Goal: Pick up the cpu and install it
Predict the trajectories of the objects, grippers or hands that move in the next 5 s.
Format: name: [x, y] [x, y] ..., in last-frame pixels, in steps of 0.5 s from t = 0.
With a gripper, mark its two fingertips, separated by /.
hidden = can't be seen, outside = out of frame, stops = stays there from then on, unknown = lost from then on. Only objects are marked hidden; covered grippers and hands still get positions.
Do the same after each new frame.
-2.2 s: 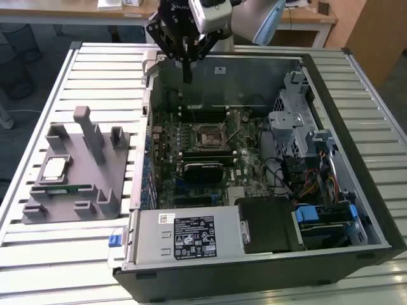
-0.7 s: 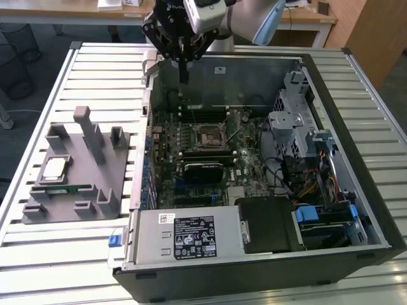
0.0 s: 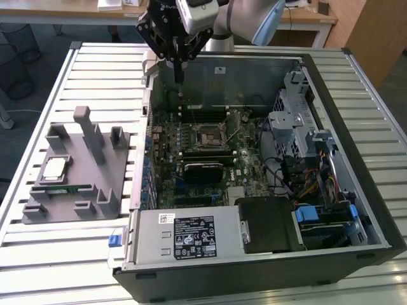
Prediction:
black two-finger robot gripper: [177, 83]/[182, 83] [173, 83]/[178, 83] [169, 83]/[174, 83] [165, 84]/[170, 84] [161, 84]/[165, 84] [157, 84]/[161, 84] [153, 84]/[157, 84] [149, 85]/[153, 85] [145, 85]/[149, 85] [140, 85]/[145, 85] [136, 85]/[141, 85]

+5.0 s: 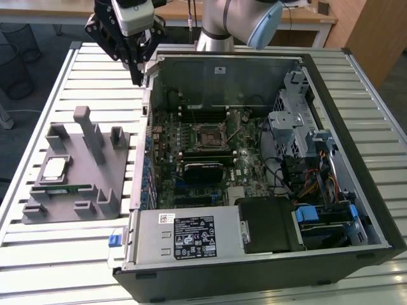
black two-finger robot gripper: [136, 85]/[141, 85] [131, 86]/[136, 86] [127, 86]/[132, 86] [123, 86]/[127, 86] [118, 86]/[123, 86] [114, 87]/[118, 87] [109, 87]/[113, 87] [104, 87]/[108, 87] [99, 88]/[103, 88] [94, 88]/[98, 88] [90, 88]/[94, 88]

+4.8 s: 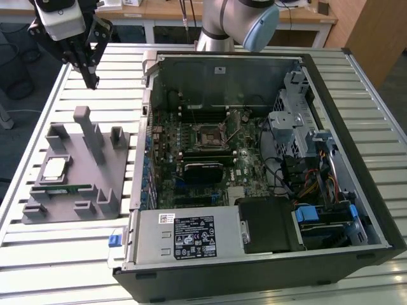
black two-finger robot gripper: [91, 88]/[95, 88] [88, 89]/[92, 89] [84, 89]/[89, 89] [81, 90]/[86, 90] [72, 90]/[77, 90] [67, 90]/[72, 90] [61, 91]/[66, 90] [53, 91]/[58, 91] [46, 92]/[51, 91] [40, 92]/[46, 92] [33, 93]/[41, 92]

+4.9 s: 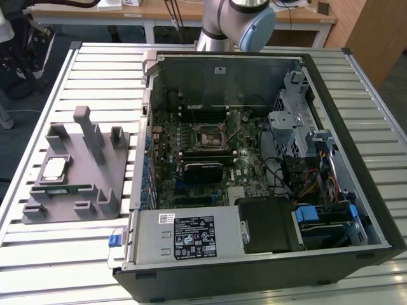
black two-finger robot gripper: [36, 93]/[43, 92] [24, 93]/[35, 93] [16, 94]/[28, 93] [12, 94]/[23, 93] [7, 95]/[18, 93] [3, 96]/[13, 93] [0, 97]/[11, 95] [0, 100]/[13, 99] [0, 104]/[15, 102] [0, 108]/[18, 107] [0, 112]/[21, 112]

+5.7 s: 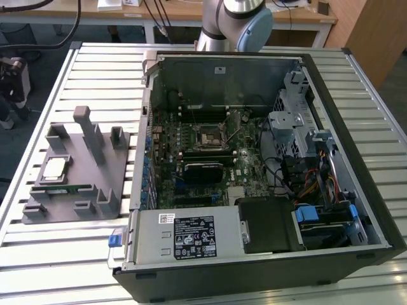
black two-finger robot gripper: [0, 119]/[26, 119] [3, 122]/[29, 123] [5, 126]/[32, 126] [8, 129]/[36, 130] [10, 133]/[39, 133] [12, 135]/[41, 135] [15, 138]/[43, 138] [17, 140]/[45, 140] [19, 143]/[46, 142] [21, 145]/[48, 144] [23, 148]/[50, 147]

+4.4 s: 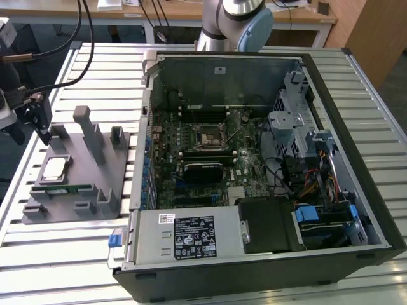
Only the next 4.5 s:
black two-finger robot gripper: [20, 144]/[48, 144] [23, 147]/[50, 147] [24, 149]/[51, 149] [27, 151]/[53, 151] [29, 153]/[54, 153] [30, 156]/[56, 155] [32, 158]/[58, 157] [33, 160]/[59, 159] [34, 161]/[61, 160] [36, 163]/[62, 162]

